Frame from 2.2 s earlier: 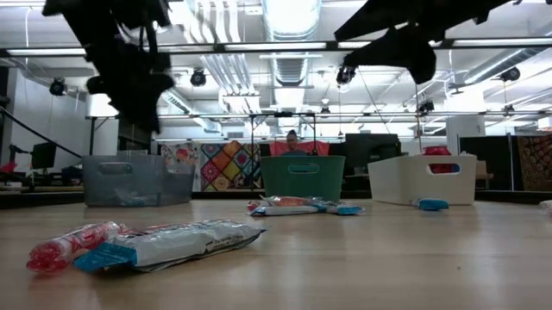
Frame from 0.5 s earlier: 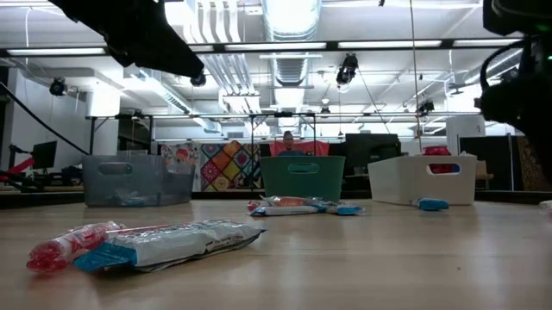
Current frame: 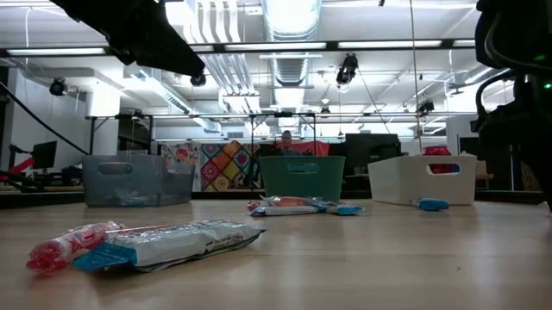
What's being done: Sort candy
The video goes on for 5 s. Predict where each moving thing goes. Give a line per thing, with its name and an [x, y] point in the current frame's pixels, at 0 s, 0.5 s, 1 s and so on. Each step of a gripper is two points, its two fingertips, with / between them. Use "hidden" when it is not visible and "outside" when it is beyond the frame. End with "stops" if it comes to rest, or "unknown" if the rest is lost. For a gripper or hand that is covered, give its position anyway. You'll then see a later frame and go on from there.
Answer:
pink and white wrapped candy: [548, 207] [544, 201] [497, 184] [450, 166] hidden hidden hidden hidden hidden hidden hidden
robot's left gripper: [198, 72]/[201, 68] [201, 69]/[204, 64] [203, 65]/[207, 58] [204, 64]/[208, 55] [203, 64]/[208, 54] [192, 62]/[193, 45] [118, 107]/[119, 91] [46, 118]/[51, 100] outside outside outside
robot's right gripper: outside outside [427, 117]/[428, 117] [410, 137]/[410, 137] [412, 155]/[419, 153] [380, 111]/[389, 115] [384, 65]/[388, 75] [393, 75]/[397, 84] [385, 73]/[390, 82] [381, 75]/[386, 82] [376, 71]/[381, 79]

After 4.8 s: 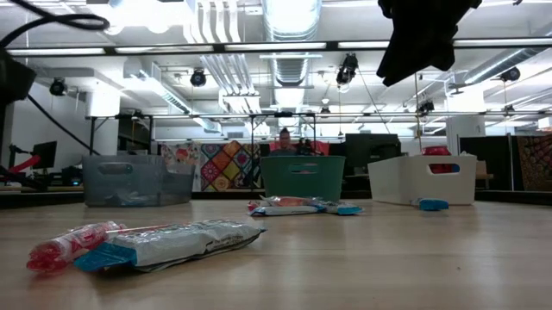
teal wrapped candy: hidden hidden hidden [150, 2] hidden [264, 29] [265, 46] [267, 48] [269, 43] [349, 94] hidden
robot's left gripper: outside outside outside [102, 50]/[102, 50] outside [266, 19]/[266, 19] [261, 46]/[261, 46] [267, 38]/[267, 38] [267, 35]/[269, 34] [249, 27]/[259, 21] [247, 23]/[257, 15]
robot's right gripper: [381, 75]/[386, 82] [375, 70]/[380, 78] [374, 78]/[380, 86] [356, 67]/[360, 76] [336, 12]/[333, 26] [283, 30]/[287, 48] [272, 26]/[283, 51] [259, 48]/[272, 65] [269, 57]/[269, 57] [343, 99]/[343, 99] [412, 141]/[416, 141]

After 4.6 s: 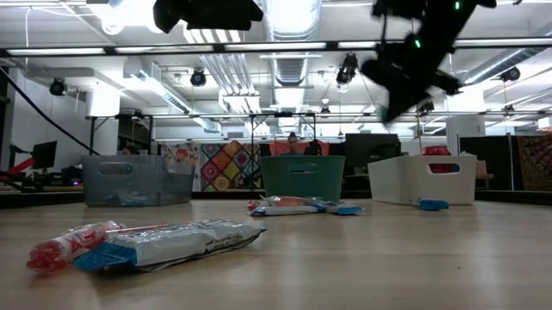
red candy roll: [257, 206] [257, 206] [257, 206] [257, 206] [257, 206] [257, 206] [257, 206] [261, 191] [271, 153] [281, 116] [290, 112]
robot's left gripper: [248, 24]/[257, 17] [247, 23]/[257, 15] [256, 33]/[256, 19] [268, 102]/[273, 95] [258, 157]/[265, 167] [233, 179]/[253, 180] [243, 195]/[261, 196] [246, 208]/[248, 208] [216, 181]/[217, 181] [257, 97]/[257, 96] [268, 118]/[268, 118]
robot's right gripper: [384, 119]/[384, 119] [410, 143]/[418, 141] [375, 104]/[385, 107] [391, 80]/[399, 89] [425, 95]/[431, 104] [422, 96]/[430, 105] [419, 95]/[426, 104] [419, 94]/[426, 104] [416, 92]/[423, 101] [413, 92]/[420, 101] [411, 91]/[418, 100]

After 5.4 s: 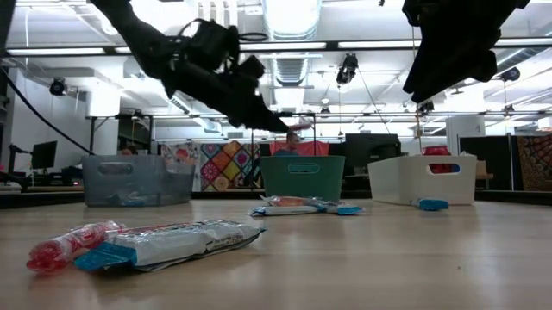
white and blue Hershey's bar: [430, 204] [430, 204] [430, 204] [430, 204] [430, 204] [430, 204] [431, 204] [434, 203] [437, 202] [406, 155] [359, 93]
robot's left gripper: [284, 129]/[284, 128] [295, 142]/[296, 141] [286, 108]/[287, 101] [245, 42]/[242, 30] [200, 45]/[196, 39] [194, 51]/[191, 45] [196, 55]/[194, 50] [196, 57]/[194, 51] [195, 59]/[193, 53] [206, 53]/[202, 43] [251, 27]/[245, 13]
robot's right gripper: [409, 91]/[416, 99] [409, 91]/[416, 99] [425, 90]/[433, 102] [484, 102]/[496, 114] [517, 124]/[532, 128] [452, 143]/[468, 144] [430, 183]/[447, 181] [415, 202]/[432, 200] [430, 209]/[439, 207] [419, 179]/[421, 179] [347, 80]/[348, 82]

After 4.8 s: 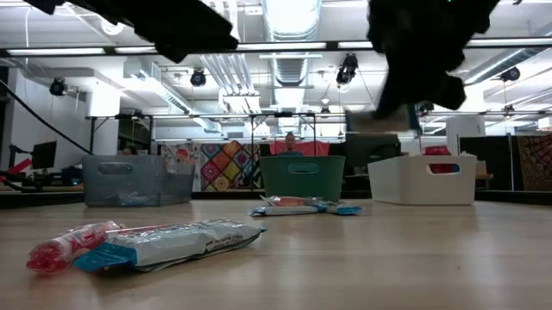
white and blue Hershey's bar: [382, 120] [325, 53] [323, 47] [299, 59] [204, 105] [144, 145] [141, 168] [137, 191] [136, 195] stops
robot's left gripper: [232, 42]/[227, 30] [270, 23]/[264, 6] [289, 40]/[286, 24] [285, 32]/[284, 32] [189, 88]/[189, 88] [139, 132]/[139, 132] [137, 142]/[137, 142] [135, 141]/[139, 144] [159, 124]/[164, 126] [191, 81]/[193, 77] [207, 94]/[209, 91]
robot's right gripper: [379, 121]/[381, 122] [322, 49]/[322, 52] [320, 42]/[320, 44] [314, 40]/[315, 56] [309, 31]/[313, 57] [307, 35]/[312, 60] [307, 36]/[312, 61] [307, 36]/[312, 61] [314, 48]/[322, 73] [400, 100]/[412, 124] outside

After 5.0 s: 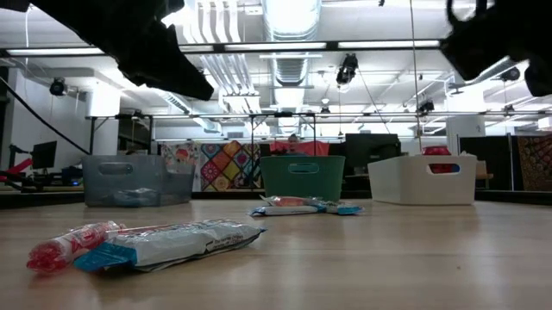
lime green wrapped candy: hidden hidden hidden hidden hidden hidden hidden [325, 14] [325, 14] [356, 56] [394, 109]
robot's left gripper: [207, 94]/[209, 91] [209, 86]/[210, 82] [209, 86]/[210, 82] [209, 86]/[210, 83] [209, 85]/[211, 81] [220, 67]/[222, 61] outside outside [282, 10]/outside [281, 8]/outside [282, 21]/outside
robot's right gripper: outside outside outside outside outside [470, 49]/[470, 49] outside [324, 27]/[324, 27] [325, 27]/[325, 27] [325, 27]/[325, 27] [375, 105]/[375, 106]

